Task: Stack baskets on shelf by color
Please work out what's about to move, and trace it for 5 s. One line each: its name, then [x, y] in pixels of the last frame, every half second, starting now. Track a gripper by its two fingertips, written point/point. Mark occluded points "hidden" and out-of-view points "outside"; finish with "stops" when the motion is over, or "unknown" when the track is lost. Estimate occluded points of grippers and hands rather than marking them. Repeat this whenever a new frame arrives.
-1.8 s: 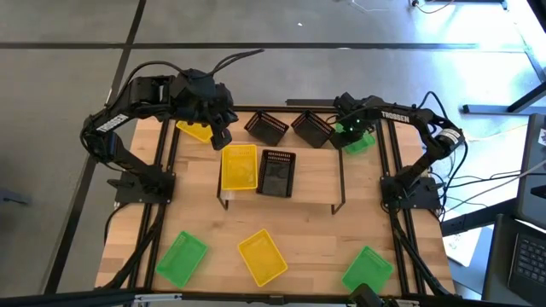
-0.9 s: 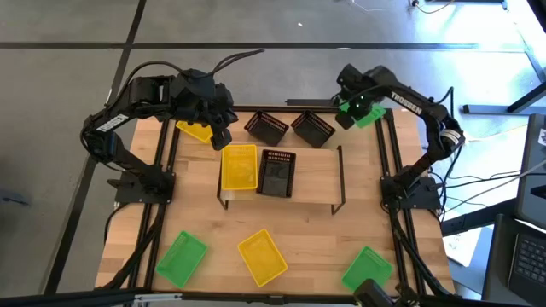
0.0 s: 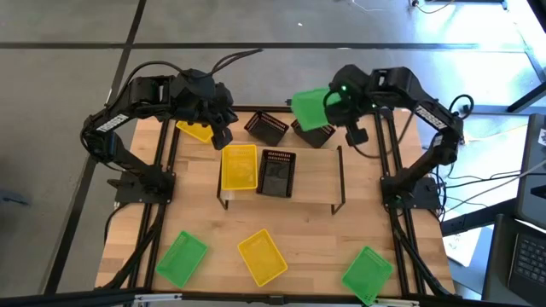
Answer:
green plastic basket: [314, 109] [316, 139] [323, 174] [320, 168] stops
robot's left gripper: [238, 116]/[239, 118] [238, 117]/[239, 119] [239, 121]/[240, 123] [240, 124]/[240, 126] [240, 124]/[240, 125] [240, 124]/[240, 125] [229, 118]/[230, 120] [207, 102]/[209, 102] [192, 101]/[194, 102] [185, 103]/[187, 104] [200, 120]/[202, 120]
robot's right gripper: [331, 122]/[331, 122] [336, 150]/[336, 150] [343, 176]/[343, 176] [337, 169]/[337, 169] [334, 170]/[333, 169] [336, 172]/[332, 169] [342, 171]/[338, 167] [338, 166]/[335, 161] [334, 161]/[332, 156] [328, 157]/[327, 152] [326, 156]/[325, 151]

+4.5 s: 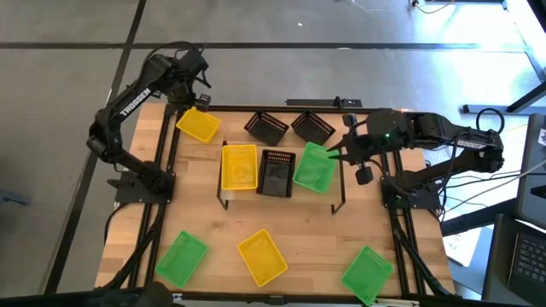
yellow plastic basket: [198, 125] [198, 125] [198, 125] [200, 125] [201, 124] [198, 124] [197, 124] [197, 122] [196, 111] [197, 97] [219, 98]
robot's left gripper: [185, 103]/[187, 104] [200, 120]/[202, 120] [207, 131]/[209, 132] [211, 136]/[213, 137] [211, 135]/[213, 136] [212, 126]/[215, 126] [210, 129]/[212, 130] [209, 133]/[211, 134] [209, 133]/[209, 133] [204, 114]/[204, 114] [223, 120]/[223, 120]

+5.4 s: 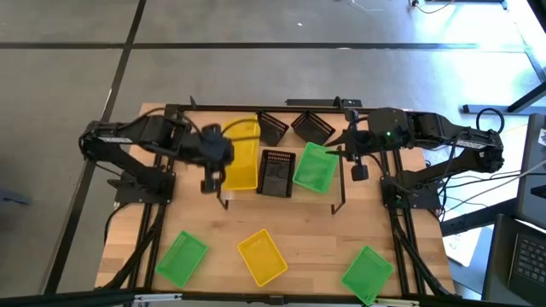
yellow plastic basket: [240, 140] [238, 155] [239, 163] stops
robot's left gripper: [233, 163]/[233, 163] [230, 179]/[230, 179] [232, 183]/[232, 183] [232, 181]/[233, 185] [233, 181]/[233, 185] [233, 179]/[233, 181] [237, 185]/[237, 185] [240, 182]/[240, 182] [240, 177]/[240, 177] [236, 156]/[236, 156] [236, 155]/[236, 155]
robot's right gripper: [326, 153]/[325, 147] [326, 152]/[325, 147] [326, 152]/[325, 147] [326, 152]/[325, 147] [326, 152]/[325, 147] [326, 152]/[325, 147] [326, 152]/[325, 147] [326, 153]/[325, 148] [326, 153]/[325, 148] [335, 152]/[334, 147] [349, 173]/[347, 168]

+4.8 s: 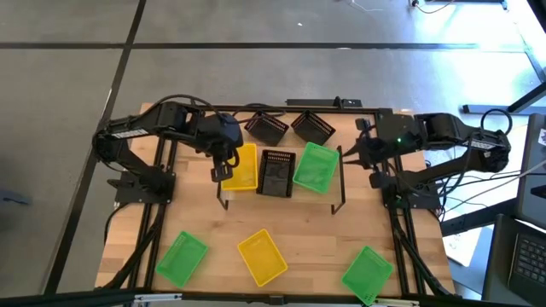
robot's left gripper: [236, 154]/[236, 154] [236, 158]/[236, 158] [224, 162]/[224, 162] [203, 184]/[203, 184] [193, 227]/[193, 227] [205, 218]/[205, 218] [215, 167]/[215, 167] [214, 141]/[214, 141] [215, 137]/[215, 137] stops
robot's right gripper: [343, 163]/[341, 158] [361, 191]/[359, 186] [371, 226]/[369, 221] [350, 241]/[348, 236] [345, 237]/[344, 231] [330, 202]/[331, 197] [326, 130]/[328, 125] [326, 99]/[330, 97] [317, 109]/[320, 107] [311, 111]/[313, 109] [313, 113]/[316, 111]

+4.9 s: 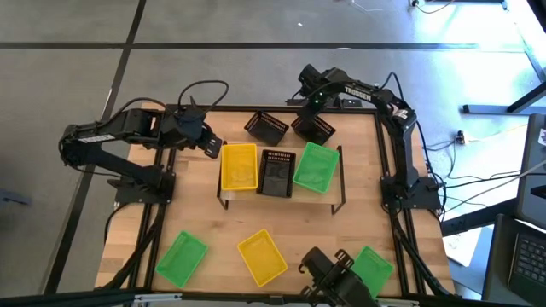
robot's right gripper: [313, 113]/[315, 111] [313, 114]/[315, 112] [313, 115]/[315, 112] [313, 115]/[316, 113] [313, 120]/[316, 119] [312, 115]/[315, 113] [307, 123]/[309, 121] [306, 124]/[308, 122] [305, 124]/[307, 121] [304, 130]/[306, 128] [304, 122]/[305, 122]

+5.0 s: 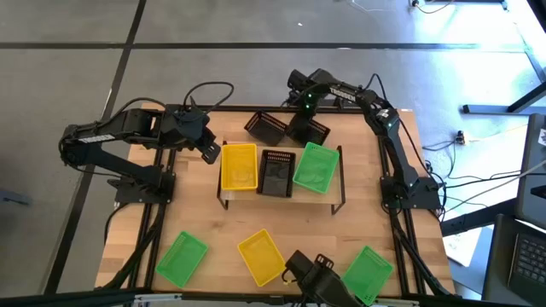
black plastic basket: [308, 131] [307, 120] [313, 113] [322, 106] [308, 130] [293, 158] [284, 165] [280, 168] stops
robot's right gripper: [304, 122]/[305, 122] [302, 106]/[302, 106] [309, 94]/[309, 94] [313, 87]/[313, 87] [290, 117]/[290, 117] [278, 153]/[278, 153] [267, 166]/[267, 166] [270, 167]/[270, 167] [272, 167]/[271, 166] [273, 167]/[269, 165] [274, 151]/[272, 149]

